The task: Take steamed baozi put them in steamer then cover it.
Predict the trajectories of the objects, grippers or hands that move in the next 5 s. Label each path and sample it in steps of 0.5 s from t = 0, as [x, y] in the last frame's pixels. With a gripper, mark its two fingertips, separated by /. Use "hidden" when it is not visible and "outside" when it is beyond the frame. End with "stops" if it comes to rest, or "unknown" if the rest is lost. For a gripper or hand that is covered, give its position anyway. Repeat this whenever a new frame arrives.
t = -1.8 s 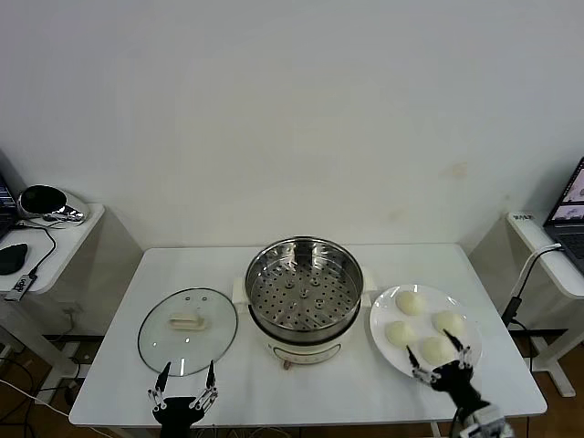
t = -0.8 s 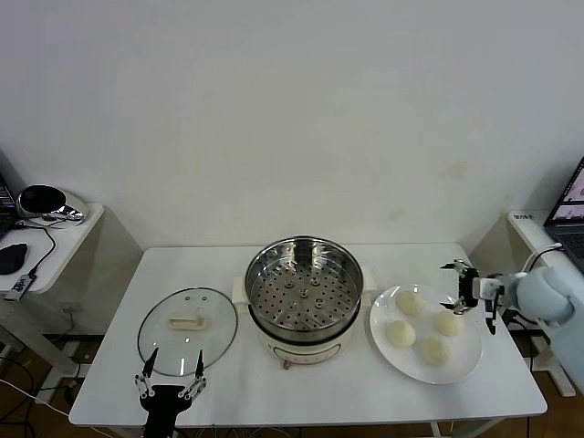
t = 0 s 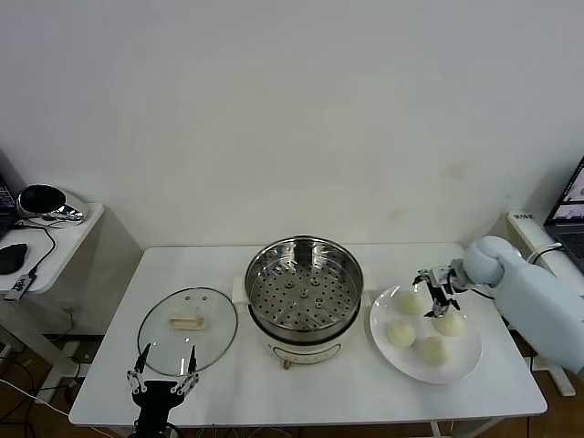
white baozi: [411, 302] [411, 302] [408, 301] [408, 299] [382, 285] [349, 268] [317, 251] [306, 260] [303, 266] stops
robot's left gripper: [146, 326]/[191, 328] [145, 325]/[190, 327] [144, 324]/[190, 327] [145, 324]/[191, 327] [150, 320]/[196, 324] [146, 318]/[191, 322] [138, 314]/[184, 317] [133, 315]/[179, 317] [133, 313]/[179, 315] [130, 312]/[177, 314] [131, 308]/[179, 312]
robot's right gripper: [411, 275]/[422, 306] [407, 277]/[418, 307] [406, 280]/[414, 301] [407, 279]/[413, 296] [412, 245]/[420, 264] [360, 212]/[371, 231] [302, 230]/[320, 246] [294, 249]/[314, 258] [291, 255]/[314, 261] [288, 241]/[320, 253] [358, 227]/[383, 256]

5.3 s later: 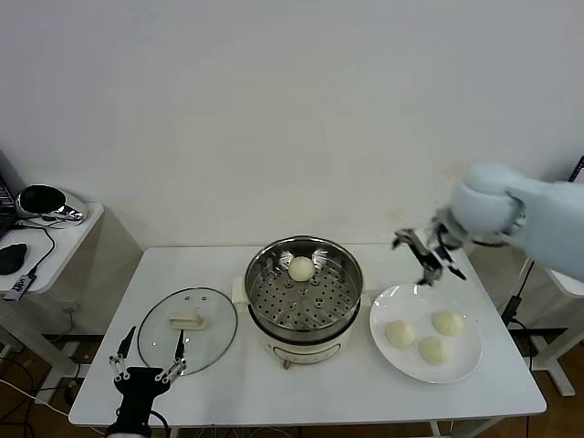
white baozi: [400, 333] [400, 333] [400, 333] [400, 333] [400, 333] [401, 327] [413, 287] [354, 257] [293, 274] [284, 282] [275, 291]
robot's left gripper: [131, 308]/[179, 312] [125, 309]/[175, 312] [120, 311]/[169, 313] [118, 312]/[167, 314] [117, 312]/[166, 314] [117, 312]/[167, 315] [122, 309]/[171, 312] [117, 306]/[166, 308] [115, 306]/[164, 308] [118, 306]/[167, 308] [118, 303]/[168, 305]
robot's right gripper: [402, 250]/[422, 285] [417, 290]/[434, 325] [414, 306]/[429, 340] [401, 306]/[413, 339] [393, 310]/[402, 336] [401, 308]/[408, 327] [405, 259]/[412, 281] [338, 239]/[344, 262] [287, 258]/[291, 280] [273, 272]/[276, 293] [283, 253]/[288, 286]

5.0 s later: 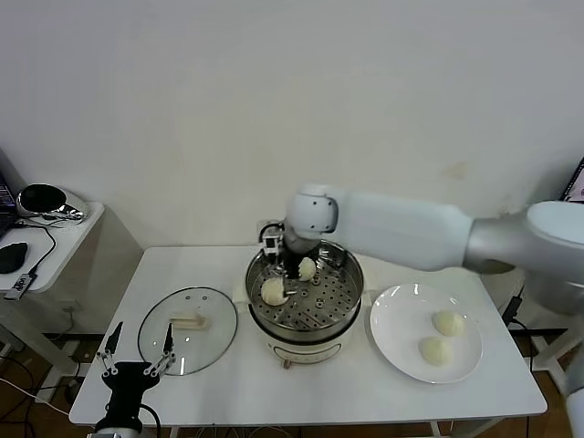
white baozi: [435, 350] [435, 350] [435, 350] [435, 350] [435, 350] [435, 350] [432, 314] [428, 277] [367, 235] [308, 272] [304, 300]
robot's left gripper: [118, 303]/[168, 305] [121, 306]/[170, 309] [122, 310]/[171, 312] [116, 312]/[166, 315] [114, 314]/[164, 316] [114, 314]/[164, 316] [114, 314]/[164, 316] [117, 311]/[166, 314] [115, 310]/[165, 312] [109, 310]/[159, 311] [107, 310]/[157, 310]
robot's right gripper: [283, 253]/[288, 286] [365, 246]/[379, 281] [426, 283]/[444, 320] [437, 315]/[454, 351] [437, 322]/[453, 357] [432, 328]/[444, 358] [432, 326]/[440, 347] [428, 265]/[435, 286] [356, 215]/[365, 237] [297, 257]/[315, 275] [293, 290]/[316, 299]

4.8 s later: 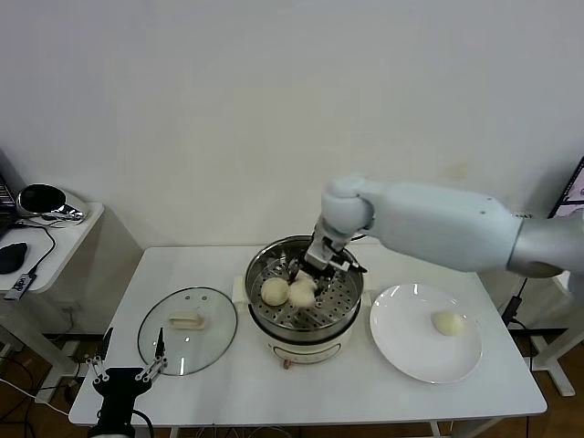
white baozi: [302, 293] [307, 311] stops
white baozi: [448, 322] [448, 322] [448, 322] [448, 322] [448, 322] [448, 322] [448, 322] [448, 322] [431, 310] [391, 282] [351, 254]
robot's right gripper: [291, 280]/[312, 292] [294, 300]/[319, 307] [292, 284]/[328, 294] [346, 241]/[374, 267] [425, 250]/[443, 284] [455, 281]/[469, 314] [451, 293]/[463, 325] [444, 299]/[453, 325] [447, 301]/[453, 320] [427, 254]/[433, 275] [351, 235]/[355, 258]

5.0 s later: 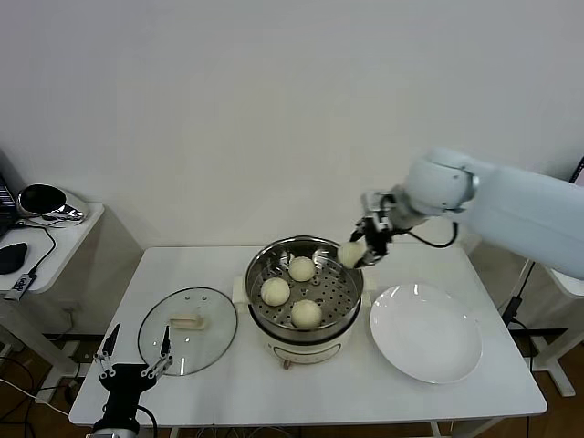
white baozi: [351, 254] [342, 266] [332, 279] [328, 284] stops
robot's left gripper: [116, 306]/[165, 308] [115, 307]/[164, 308] [114, 305]/[163, 307] [112, 304]/[161, 305] [116, 306]/[165, 307] [122, 310]/[170, 311] [124, 306]/[165, 318] [161, 298]/[177, 320] [174, 285]/[180, 306] [181, 273]/[184, 294] [182, 276]/[184, 291]
robot's right gripper: [351, 235]/[355, 258] [328, 253]/[331, 275] [328, 263]/[330, 284] [326, 250]/[327, 283] [324, 219]/[315, 255] [346, 196]/[318, 226] [467, 255]/[427, 267] [529, 298]/[482, 299] [550, 318]/[500, 316] [550, 328]/[500, 325] [543, 331]/[495, 329]

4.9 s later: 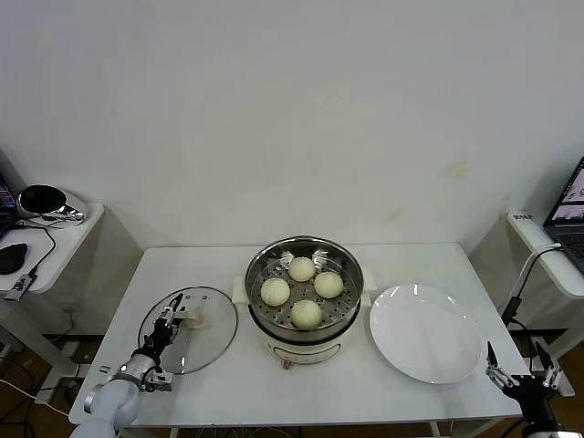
glass lid with cream handle: [188, 329] [183, 329] [169, 325] [160, 311] [191, 294] [240, 285] [290, 276] [302, 281] stops
robot's left gripper: [181, 274]/[184, 292] [183, 283]/[184, 288] [170, 278]/[171, 280] [136, 262]/[138, 264] [171, 239]/[173, 242] [241, 236]/[242, 239] [280, 226]/[281, 229] [298, 226]/[298, 229] [299, 230]/[299, 233] [299, 230]/[300, 237] [293, 228]/[300, 252]
robot's right gripper: [545, 330]/[496, 328] [539, 332]/[491, 330] [529, 328]/[482, 328] [513, 323]/[468, 324] [504, 322]/[459, 325] [493, 322]/[449, 326] [488, 325]/[445, 330] [487, 326]/[444, 331] [484, 327]/[442, 332] [481, 327]/[439, 333] [477, 329]/[436, 335]

